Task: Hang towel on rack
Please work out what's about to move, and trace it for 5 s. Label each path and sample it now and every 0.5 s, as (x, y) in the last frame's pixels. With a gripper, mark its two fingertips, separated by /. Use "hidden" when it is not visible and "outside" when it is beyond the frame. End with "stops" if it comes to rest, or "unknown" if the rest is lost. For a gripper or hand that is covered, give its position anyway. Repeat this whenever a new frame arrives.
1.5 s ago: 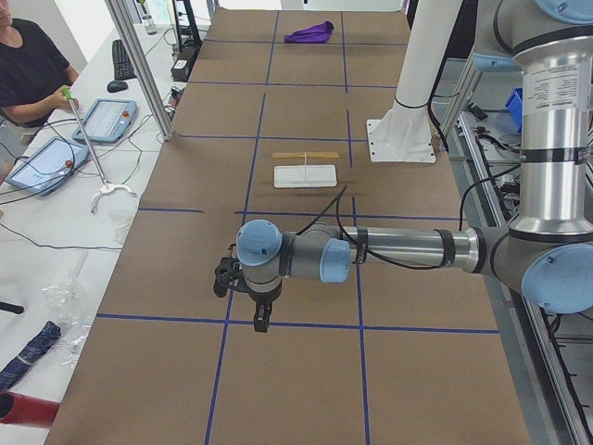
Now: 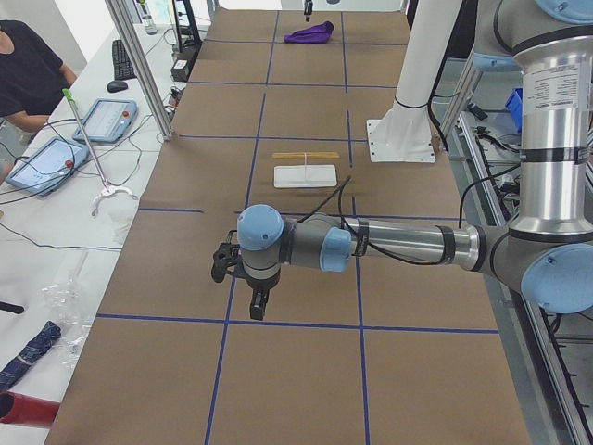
purple towel: (310, 33) (310, 33) (310, 33) (310, 34) (309, 34) (308, 34) (302, 34) (287, 36) (271, 44) (255, 52) (261, 70)
robot's left gripper: (260, 313)/(268, 281) (259, 311)/(268, 279) (259, 309)/(267, 277) (258, 309)/(266, 276) (257, 308)/(266, 275) (256, 306)/(265, 274) (255, 304)/(265, 272) (251, 295)/(262, 263) (217, 261)/(234, 233) (210, 208)/(224, 183) (227, 148)/(229, 123)
robot's right gripper: (306, 22)/(305, 15) (311, 32)/(308, 25) (313, 36)/(309, 28) (314, 37)/(310, 29) (313, 38)/(310, 31) (311, 37)/(309, 34) (306, 35)/(306, 35) (287, 26)/(286, 25) (262, 23)/(261, 23) (251, 42)/(250, 41) (257, 65)/(256, 65)

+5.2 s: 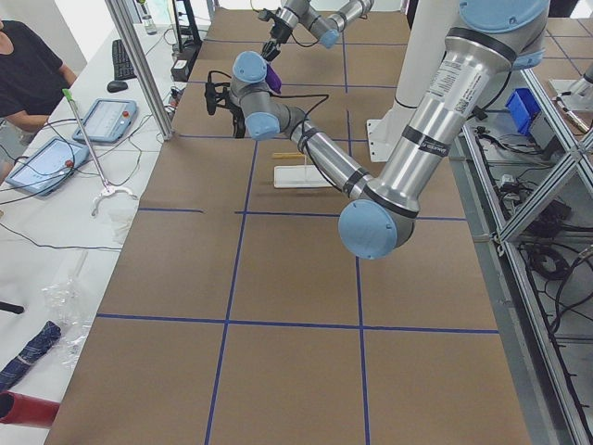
purple towel: (266, 77) (272, 79) (278, 81) (282, 82) (282, 83) (279, 96) (276, 110) (272, 114) (267, 111) (278, 106) (290, 102)
robot's left gripper: (236, 135)/(234, 110) (248, 111)/(237, 87) (257, 104)/(244, 82) (268, 103)/(256, 82) (270, 99)/(259, 79) (266, 91)/(265, 89) (266, 89)/(265, 88) (261, 88)/(261, 87) (263, 85)/(263, 84) (269, 70)/(269, 69) (278, 61)/(278, 60)
robot's right gripper: (260, 70)/(260, 69) (269, 70)/(268, 70) (279, 74)/(279, 74) (281, 73)/(280, 73) (281, 73)/(280, 73) (281, 73)/(280, 73) (290, 72)/(287, 72) (309, 65)/(298, 63) (309, 43)/(301, 39) (300, 26)/(293, 17) (295, 6)/outside

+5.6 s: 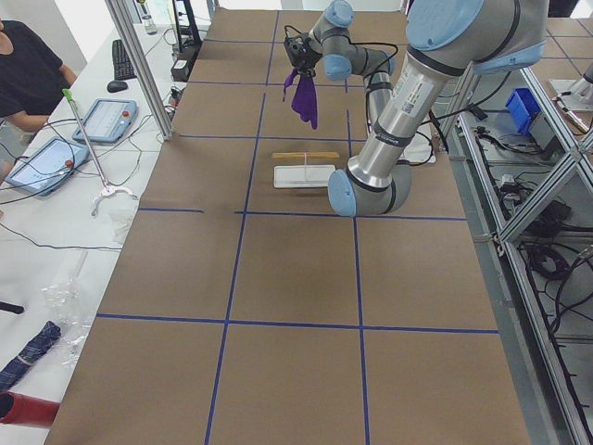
purple towel: (304, 96) (301, 119) (298, 141) (297, 155) (296, 166) stops
robot's left gripper: (295, 74)/(295, 73) (299, 94)/(298, 93) (292, 127)/(291, 126) (292, 162)/(291, 162) (295, 175)/(295, 174) (300, 177)/(291, 166) (287, 174)/(281, 157) (266, 177)/(268, 159) (235, 214)/(245, 192) (227, 260)/(241, 234) (243, 289)/(256, 260)

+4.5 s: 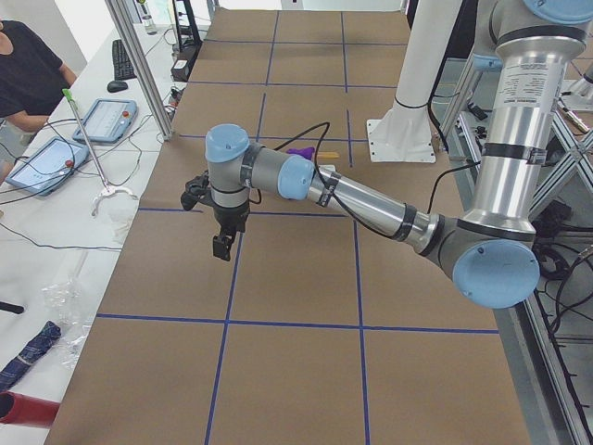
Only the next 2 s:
robot's left gripper: (226, 258)/(241, 232) (242, 287)/(255, 258) (251, 312)/(262, 282) (256, 327)/(264, 293) (260, 327)/(266, 292)

